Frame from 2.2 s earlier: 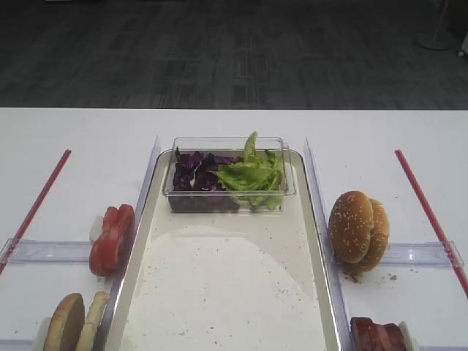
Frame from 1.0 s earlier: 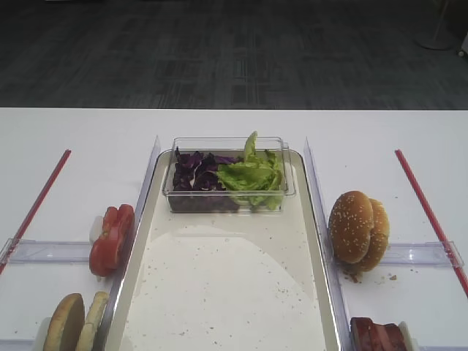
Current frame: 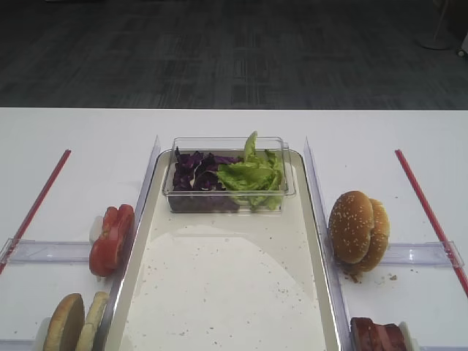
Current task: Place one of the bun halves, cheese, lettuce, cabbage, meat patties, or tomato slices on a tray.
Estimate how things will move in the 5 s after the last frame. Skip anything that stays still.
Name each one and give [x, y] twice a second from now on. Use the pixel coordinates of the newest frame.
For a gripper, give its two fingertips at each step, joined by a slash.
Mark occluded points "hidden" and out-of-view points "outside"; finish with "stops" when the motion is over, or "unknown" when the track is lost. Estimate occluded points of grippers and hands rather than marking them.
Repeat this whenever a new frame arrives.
robot's left gripper: outside outside outside outside outside outside outside/[24, 288] [36, 319]/[75, 320] [72, 336]/[111, 337] [78, 325]/[114, 329] [74, 316]/[109, 319]

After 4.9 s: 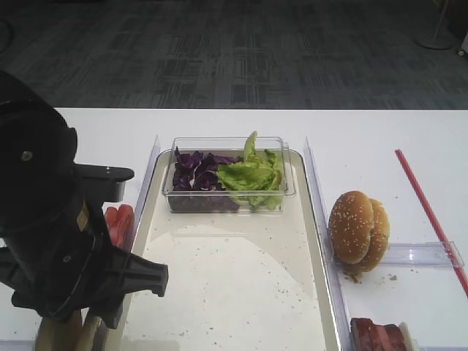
pale bun half: [91, 327] [88, 330] [86, 330] [83, 330] [84, 317] [91, 263] [99, 208] [111, 214] [206, 197] [233, 193] [234, 230]
robot's left gripper: [75, 317]/[110, 320] [73, 321]/[106, 324] [78, 326]/[104, 329] [87, 325]/[89, 326] [85, 311]/[87, 312] [82, 264]/[84, 264] [98, 200]/[100, 200] [112, 204]/[113, 204] [211, 189]/[212, 189] [236, 180]/[238, 180] [236, 226]/[237, 226]

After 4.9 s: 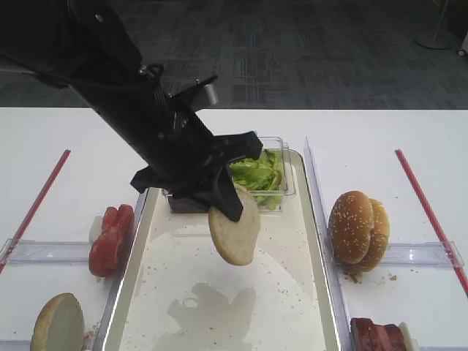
pale bun half: [234, 224] [235, 256] [234, 260] [233, 264] [232, 265] [231, 264] [231, 270] [243, 281] stops
robot's left gripper: [237, 219]/[238, 219] [237, 251]/[238, 251] [227, 255]/[243, 253] [212, 261]/[238, 258] [211, 261]/[238, 258] [211, 261]/[237, 258] [208, 261]/[234, 259] [208, 261]/[234, 259] [210, 247]/[236, 245] [207, 198]/[236, 194] [165, 198]/[195, 197]

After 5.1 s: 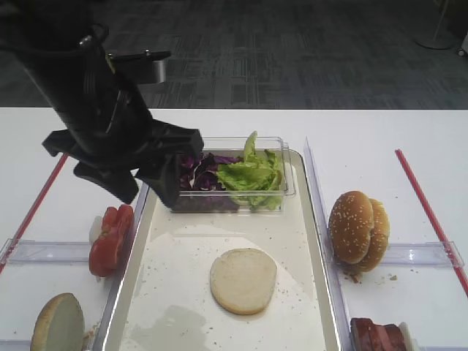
robot's left gripper: [136, 200]/[167, 201] [84, 196]/[116, 203] [23, 178]/[55, 181] outside outside outside outside outside outside outside outside

